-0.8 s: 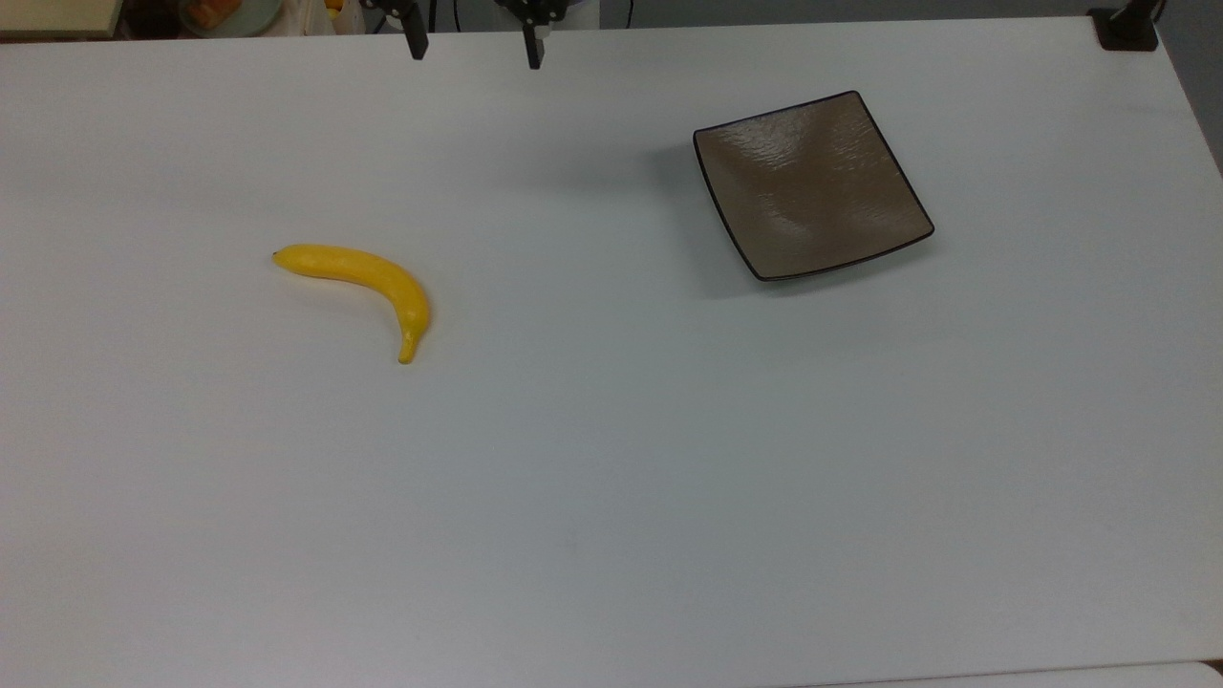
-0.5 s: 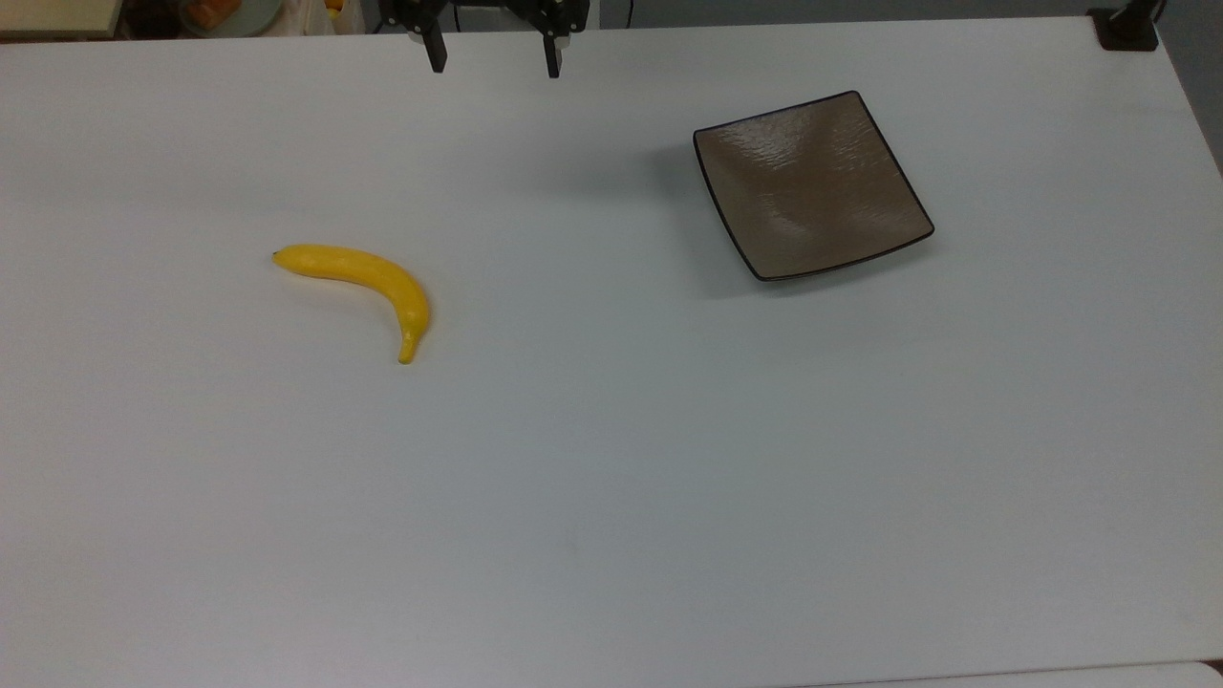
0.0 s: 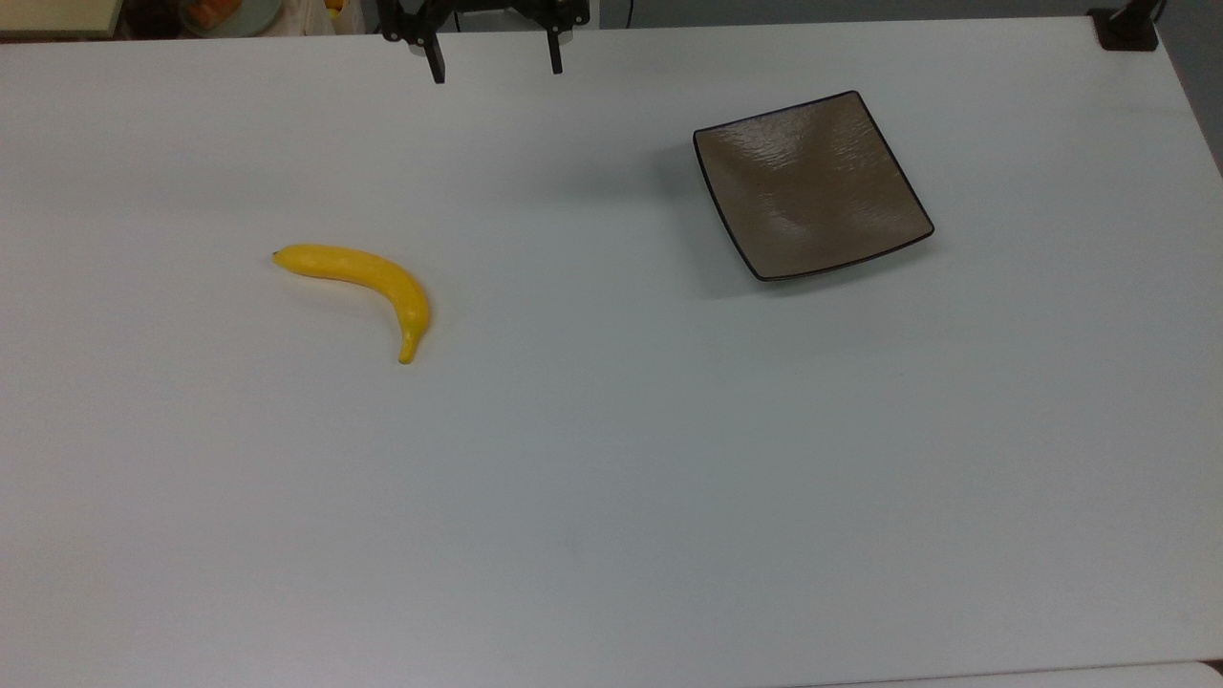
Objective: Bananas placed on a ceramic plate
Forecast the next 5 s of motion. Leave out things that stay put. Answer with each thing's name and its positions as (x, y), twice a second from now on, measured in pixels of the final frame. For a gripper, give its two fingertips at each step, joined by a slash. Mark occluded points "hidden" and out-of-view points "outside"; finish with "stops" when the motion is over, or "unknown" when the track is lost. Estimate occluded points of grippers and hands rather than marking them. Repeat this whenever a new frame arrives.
yellow banana: (369, 281) (369, 281) (369, 281) (369, 281) (369, 281) (369, 281) (369, 281) (366, 284) (361, 284) (344, 229) (380, 105)
black two-finger gripper: (440, 82)/(558, 73) (409, 116)/(510, 66) (379, 157)/(474, 103) (351, 203)/(441, 147) (336, 254)/(419, 202) (343, 297)/(417, 247) (351, 312)/(416, 265) (361, 309)/(405, 274) (365, 303)/(396, 276) (352, 248)/(384, 221) (389, 124)/(421, 96)

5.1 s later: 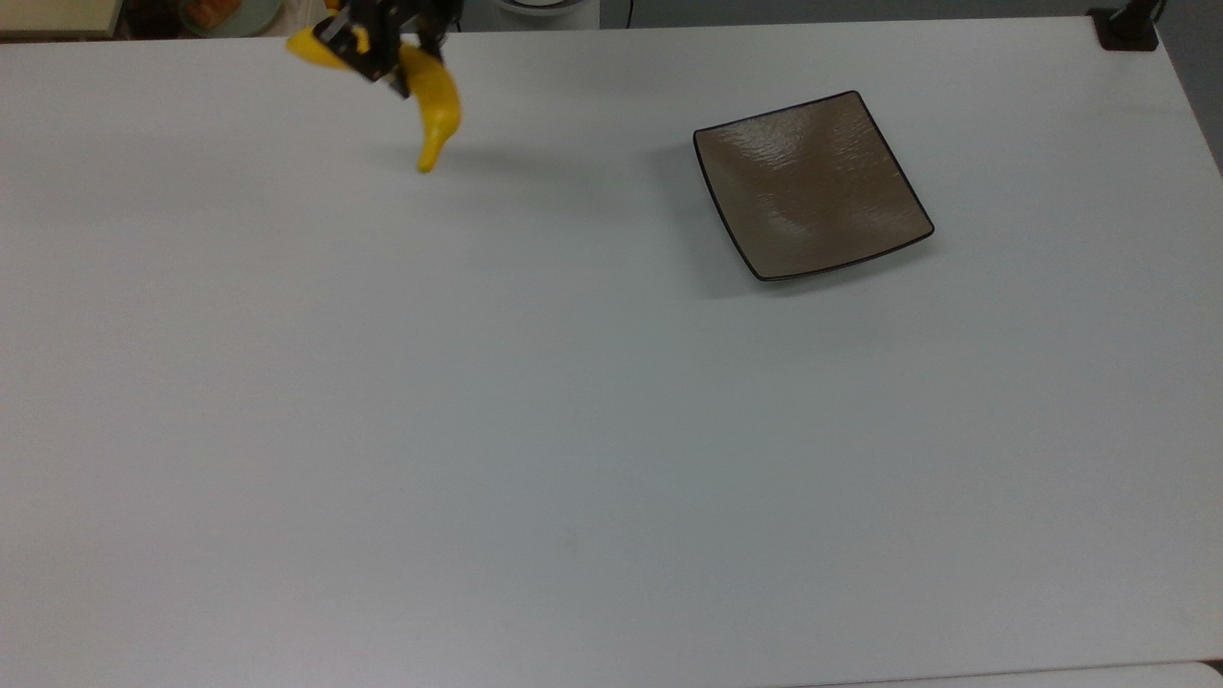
yellow banana: (396, 76) (600, 28) (739, 52) (796, 112) (804, 152) (815, 166) stops
black two-finger gripper: (403, 96)/(436, 67) (608, 42)/(639, 15) (743, 70)/(774, 44) (796, 134)/(830, 109) (804, 172)/(838, 150) (794, 184)/(851, 160) (783, 186)/(865, 157) (733, 143)/(824, 122) (598, 49)/(709, 48) (458, 21)/(577, 28) (443, 46)/(560, 50)

